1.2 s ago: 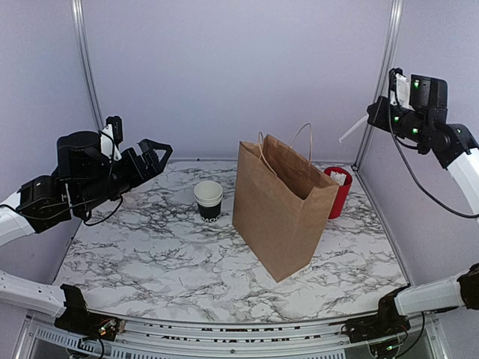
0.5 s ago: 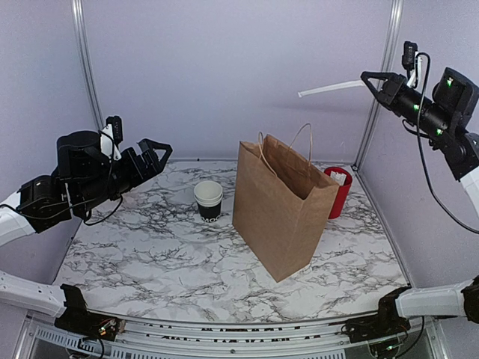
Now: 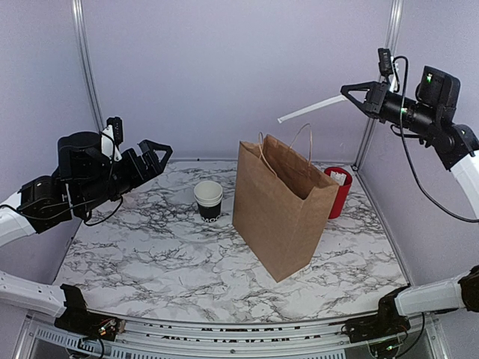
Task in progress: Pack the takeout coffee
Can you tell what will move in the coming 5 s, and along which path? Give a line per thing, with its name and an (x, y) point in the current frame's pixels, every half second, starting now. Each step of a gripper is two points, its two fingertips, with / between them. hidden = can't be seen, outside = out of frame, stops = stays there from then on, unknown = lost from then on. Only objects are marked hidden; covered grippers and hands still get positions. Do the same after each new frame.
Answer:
white wrapped straw: (314, 107) (311, 120) hidden hidden hidden hidden hidden hidden hidden hidden hidden
robot's left gripper: (145, 166)/(170, 150) (148, 168)/(174, 153) (148, 168)/(174, 152) (147, 168)/(172, 152) (147, 168)/(172, 152) (132, 166)/(158, 149) (102, 172)/(128, 157) (100, 192)/(126, 185) (93, 193)/(120, 189) (81, 205)/(108, 197) (79, 209)/(105, 201)
robot's right gripper: (341, 90)/(341, 90) (340, 99)/(340, 99) (332, 110)/(332, 110) (312, 120)/(318, 121) (332, 113)/(357, 118) (354, 149)/(383, 156) (356, 190)/(384, 197) (359, 209)/(386, 215) (364, 206)/(390, 212) (359, 200)/(384, 205) (358, 197)/(384, 202)

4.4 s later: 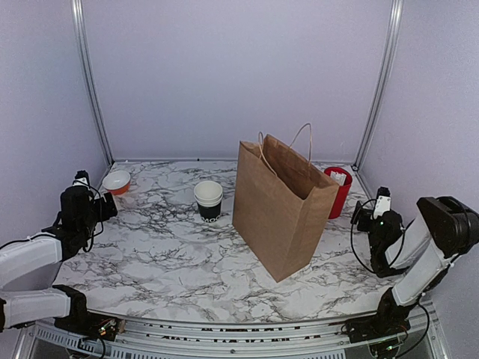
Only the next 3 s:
robot's left gripper: (84, 203)/(110, 195) (78, 211)/(103, 203) (84, 202)/(109, 195) stops

